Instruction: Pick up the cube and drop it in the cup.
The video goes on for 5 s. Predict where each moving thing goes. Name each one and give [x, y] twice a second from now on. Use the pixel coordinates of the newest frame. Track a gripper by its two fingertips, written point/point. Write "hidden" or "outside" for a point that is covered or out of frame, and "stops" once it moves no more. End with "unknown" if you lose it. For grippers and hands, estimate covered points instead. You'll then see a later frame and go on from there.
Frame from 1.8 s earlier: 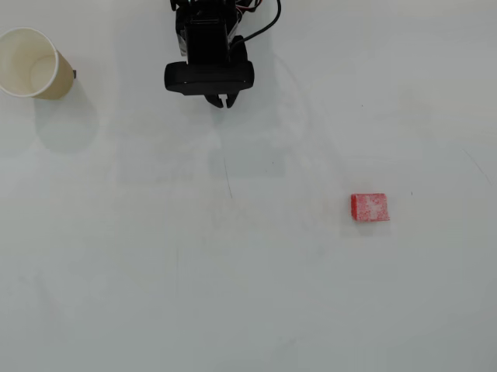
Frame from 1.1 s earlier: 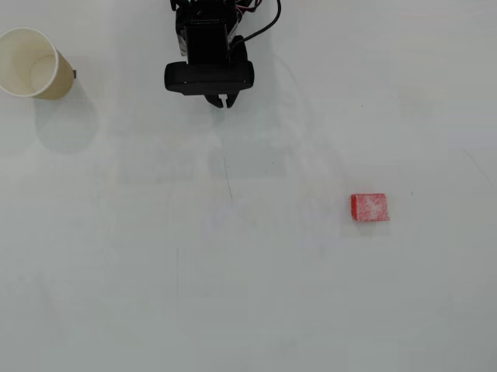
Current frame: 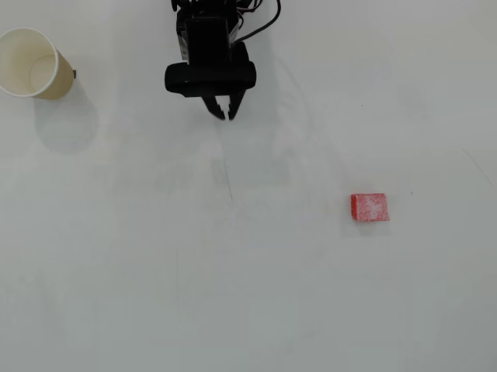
gripper: [228, 124]/[228, 124] [258, 139]/[258, 139] [298, 130]/[298, 130] [311, 122]/[311, 122] [316, 122]/[278, 148] [314, 116]/[257, 157] [322, 129]/[266, 170] [341, 166]/[285, 207] [364, 181]/[311, 224] [380, 191]/[329, 235] [386, 201]/[336, 244]

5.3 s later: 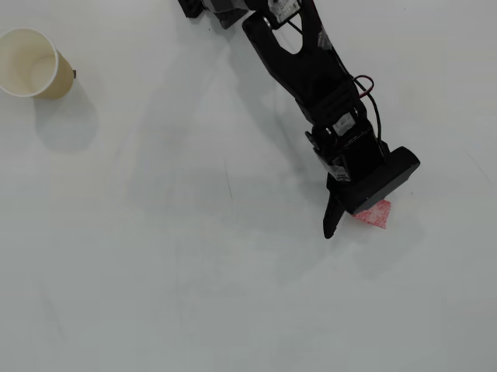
red cube: [372, 210] [371, 212] [370, 215] [369, 214] [371, 213] [359, 209] [298, 209] [217, 193] [130, 146] [71, 91] [35, 38]
gripper: [387, 205]/[338, 248] [396, 217]/[347, 259] [389, 221]/[339, 262] [383, 216]/[364, 232] [381, 215]/[367, 227] [379, 211]/[365, 223] [318, 221]/[300, 230] [229, 214]/[207, 216] [137, 169]/[116, 162] [58, 109]/[42, 94] [17, 57]/[5, 37]

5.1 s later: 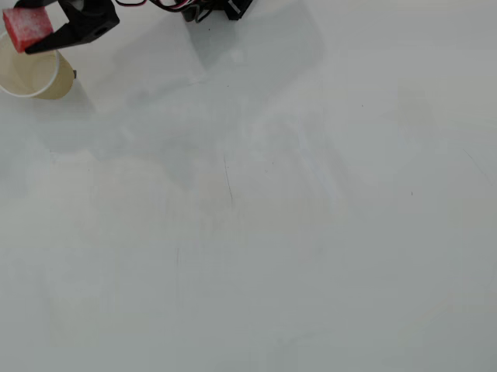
red cube: [28, 28] [21, 17] [17, 25] [13, 34] [9, 42] [6, 47] [7, 51] [11, 53] [10, 52] [22, 60] [40, 71]
gripper: [15, 50]/[4, 30] [9, 42]/outside [13, 52]/[3, 32] outside [3, 62]/outside outside [2, 74]/outside [3, 74]/outside [3, 74]/outside [5, 77]/outside [7, 77]/outside

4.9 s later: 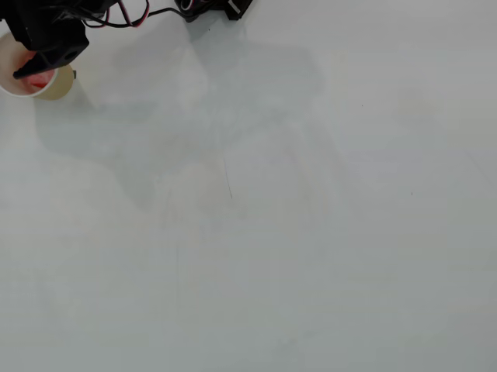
gripper: [6, 77]/outside [7, 77]/outside [6, 77]/[1, 70] [21, 100]/[21, 100] [110, 154]/[110, 154] [187, 149]/[187, 149] [210, 118]/[210, 118] [214, 104]/[214, 104] [220, 94]/[220, 94] stops

